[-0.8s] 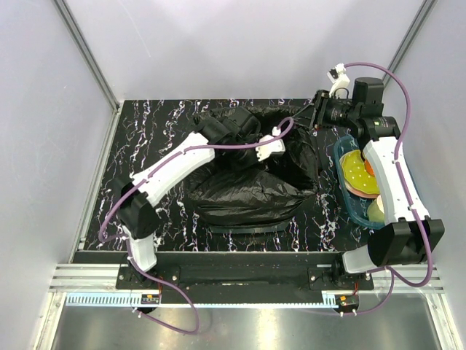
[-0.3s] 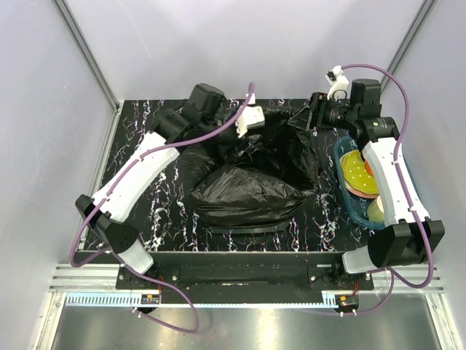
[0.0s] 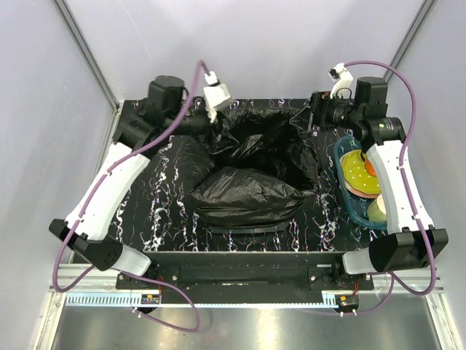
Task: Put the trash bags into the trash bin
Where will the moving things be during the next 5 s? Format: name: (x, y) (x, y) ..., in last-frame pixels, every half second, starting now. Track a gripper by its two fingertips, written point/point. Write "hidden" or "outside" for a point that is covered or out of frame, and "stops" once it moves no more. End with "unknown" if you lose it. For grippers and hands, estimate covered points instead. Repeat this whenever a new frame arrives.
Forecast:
black plastic trash bag: (252, 166) (252, 166) (253, 166) (253, 166) (254, 166) (254, 166) (254, 166) (252, 161) (239, 133) (231, 114) (231, 114)
dark blue-grey trash bin: (253, 171) (253, 171) (253, 171) (253, 171) (253, 171) (253, 171) (253, 171) (251, 165) (239, 139) (231, 121) (231, 120)
robot's left gripper: (231, 124)/(239, 141) (249, 167)/(249, 179) (248, 193)/(248, 199) (242, 134)/(244, 161) (247, 197)/(239, 225) (254, 189)/(250, 216) (255, 190)/(253, 211) (253, 196)/(253, 201) (239, 153)/(239, 156) (229, 120)/(232, 140) (209, 92)/(220, 123)
robot's right gripper: (291, 122)/(306, 120) (294, 114)/(310, 110) (291, 118)/(306, 113) (292, 116)/(309, 108) (307, 132)/(325, 130) (317, 143)/(325, 147) (296, 174)/(300, 176) (291, 169)/(307, 173) (302, 149)/(321, 152) (303, 145)/(322, 147) (305, 140)/(324, 141)

